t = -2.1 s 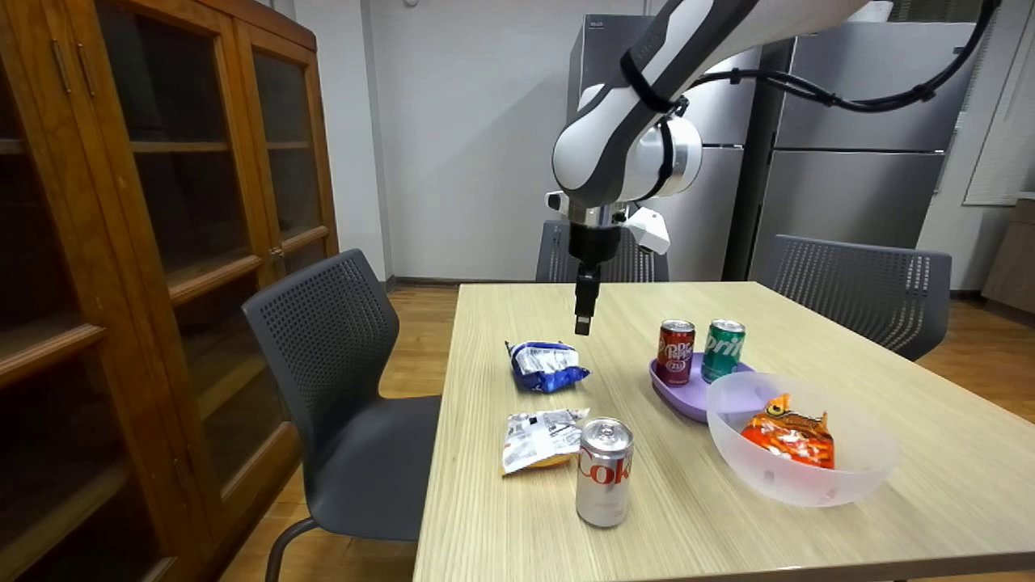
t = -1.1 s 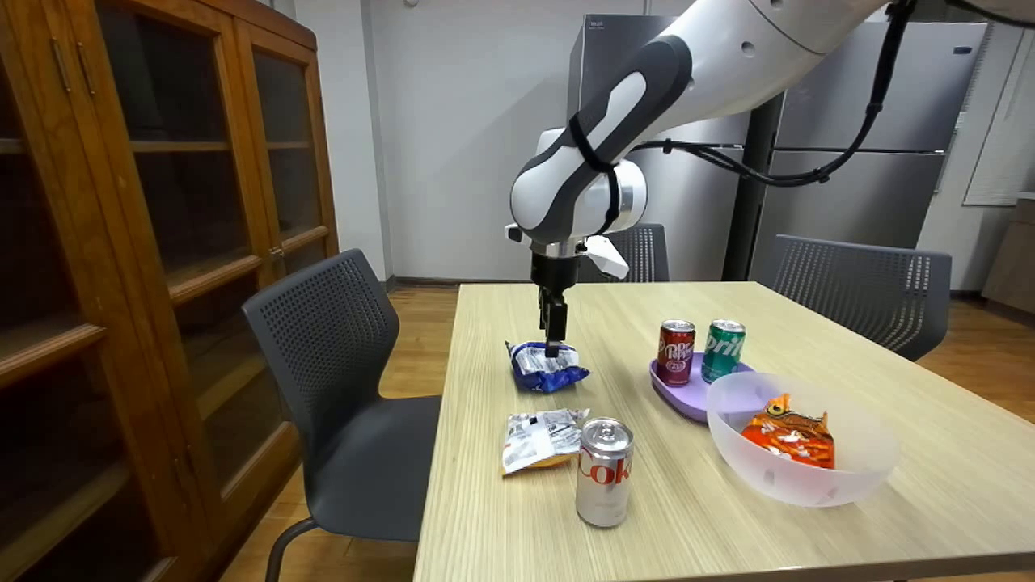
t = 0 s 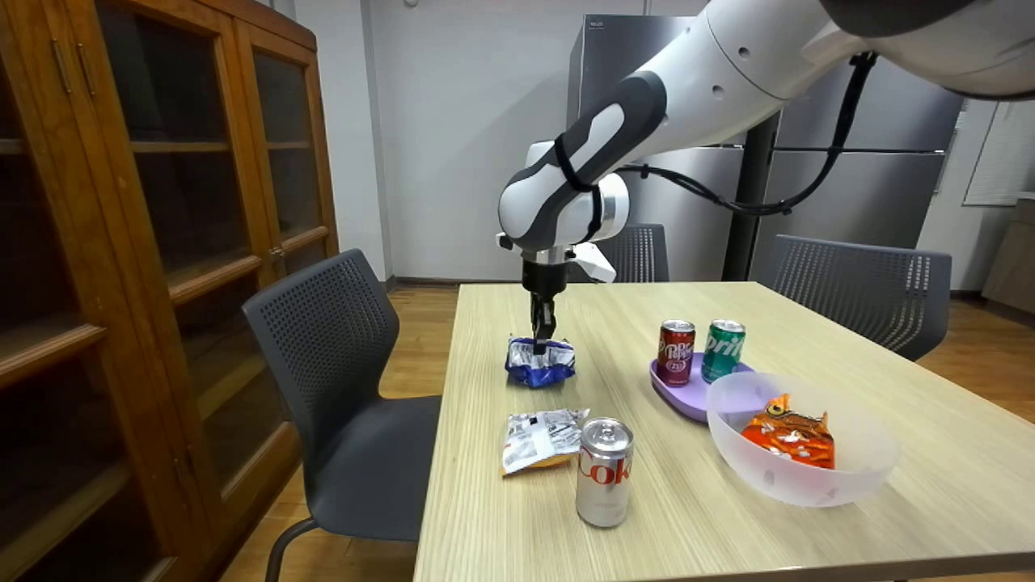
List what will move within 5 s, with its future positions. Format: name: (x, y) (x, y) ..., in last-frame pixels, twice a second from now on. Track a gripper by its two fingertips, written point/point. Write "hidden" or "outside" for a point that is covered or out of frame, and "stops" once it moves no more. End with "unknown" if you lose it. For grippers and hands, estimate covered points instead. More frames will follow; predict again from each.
blue and white snack bag: (540, 362) (537, 347) (539, 315) (558, 302) (597, 299) (649, 306) (710, 321) (752, 340) (758, 366) (752, 386) (749, 394)
gripper: (538, 351)/(539, 353) (536, 337)/(536, 337) (539, 306)/(539, 306) (555, 290)/(555, 290) (595, 288)/(595, 288) (650, 292)/(650, 292) (709, 306)/(710, 306) (757, 326)/(758, 326) (757, 351)/(757, 351) (749, 376)/(749, 376) (750, 380)/(750, 381)

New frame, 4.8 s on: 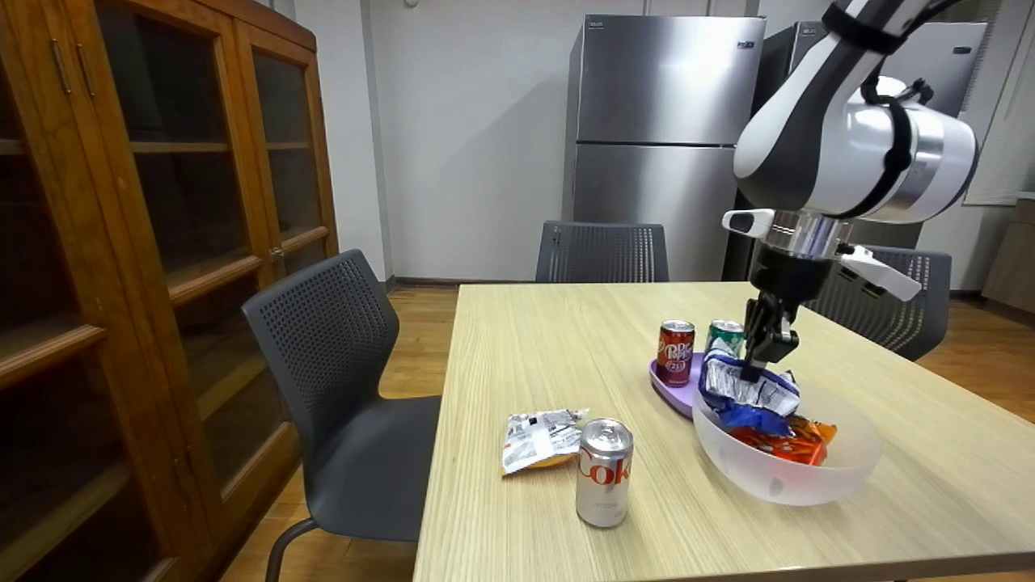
gripper: (748, 379)/(748, 379) (748, 379)/(751, 383) (737, 354)/(751, 378) (726, 312)/(750, 348) (666, 303)/(693, 341) (617, 313)/(649, 354) (591, 331)/(627, 372) (586, 365)/(626, 406) (584, 398)/(625, 438) (588, 418)/(630, 457) (590, 441)/(620, 471)

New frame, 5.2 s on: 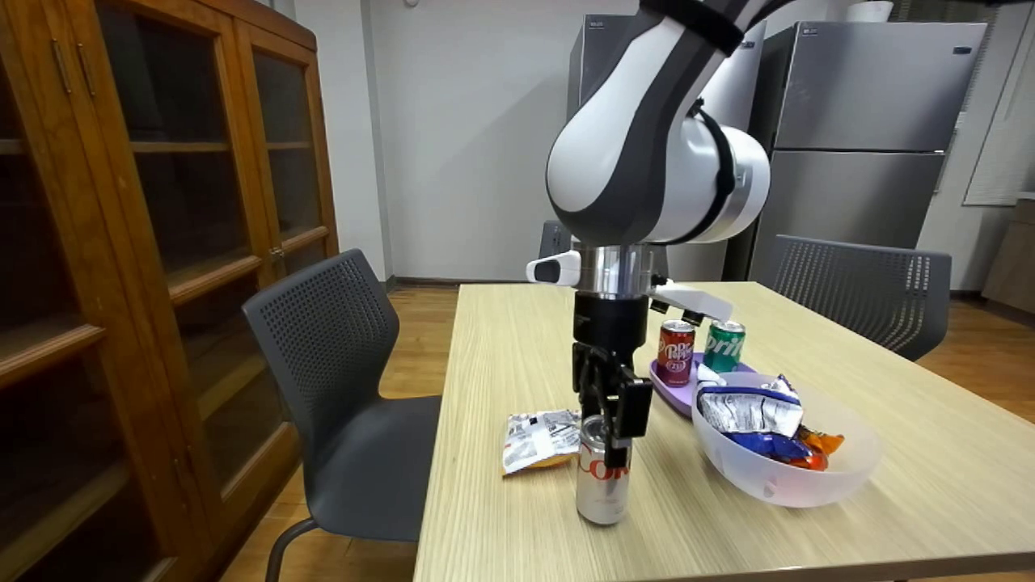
silver Diet Coke can: (603, 470) (588, 431) (577, 372) (606, 329) (647, 314) (684, 317) (715, 322) (719, 327) (723, 333) (714, 340) (700, 375)
gripper: (589, 436)/(615, 463) (577, 401)/(597, 427) (570, 343)/(584, 365) (601, 303)/(610, 322) (644, 289)/(651, 306) (681, 293)/(687, 307) (713, 297)/(717, 310) (728, 301)/(730, 314) (725, 309)/(723, 321) (720, 311)/(712, 323) (723, 312)/(711, 323)

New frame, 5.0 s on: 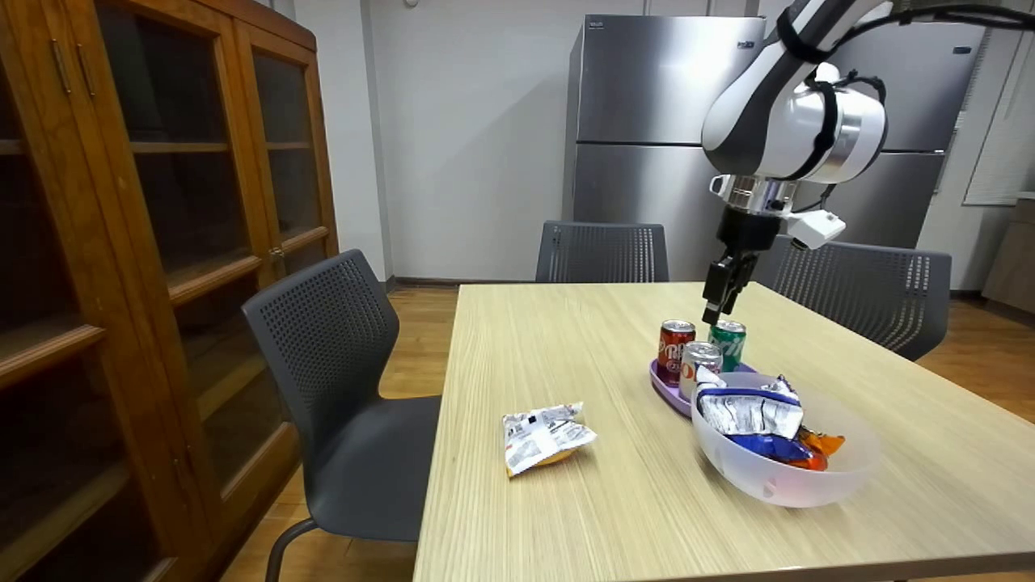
gripper: (723, 312)/(711, 323) (708, 303)/(695, 316) (673, 285)/(664, 305) (620, 289)/(622, 311) (587, 305)/(597, 330) (563, 334)/(578, 363) (547, 363)/(564, 394) (542, 384)/(558, 417) (540, 394)/(554, 426) (541, 418)/(546, 432) (537, 416)/(537, 416)

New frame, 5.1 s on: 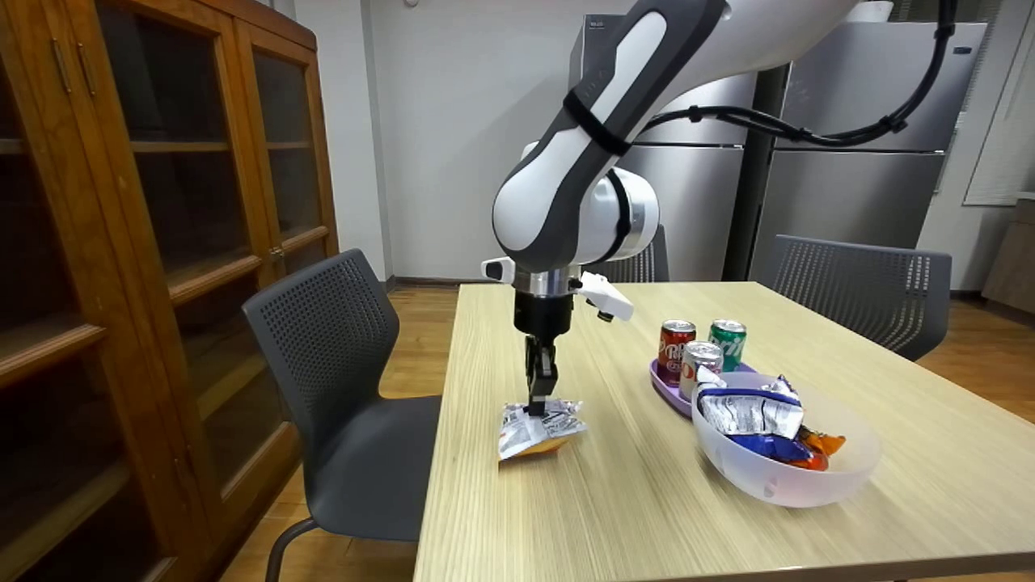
silver and yellow snack bag: (539, 428) (538, 385) (561, 357) (621, 353) (679, 353) (724, 366) (768, 379) (795, 390) stops
gripper: (535, 413)/(535, 413) (528, 370)/(529, 371) (542, 333)/(543, 334) (599, 330)/(599, 330) (680, 336)/(680, 337) (748, 352)/(748, 352) (783, 362)/(783, 362) (793, 376)/(793, 376) (796, 380)/(796, 380) stops

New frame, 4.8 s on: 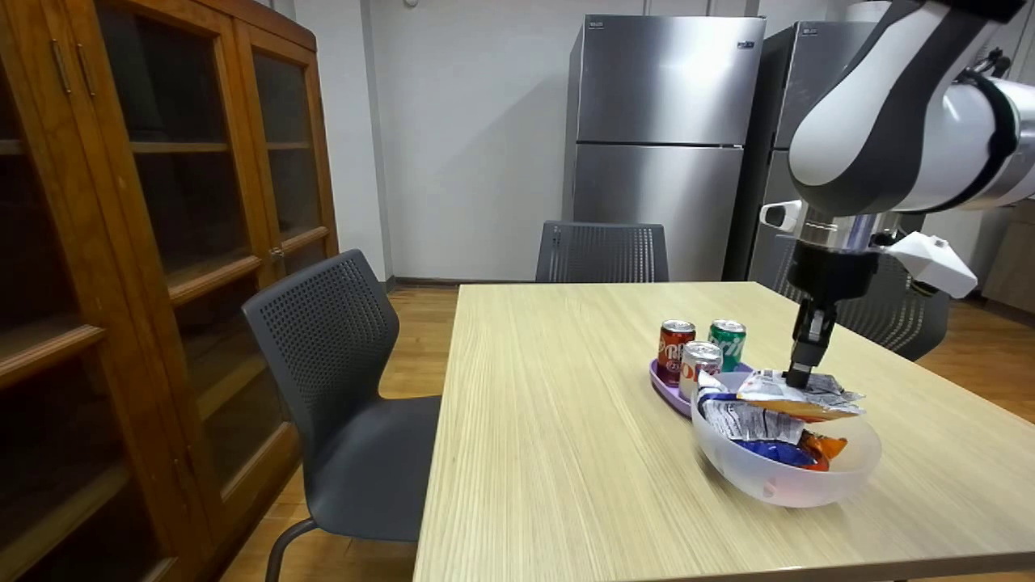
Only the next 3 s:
gripper: (795, 383)/(795, 384) (794, 369)/(795, 389) (792, 340)/(795, 374) (792, 313)/(793, 347) (794, 303)/(795, 336) stops

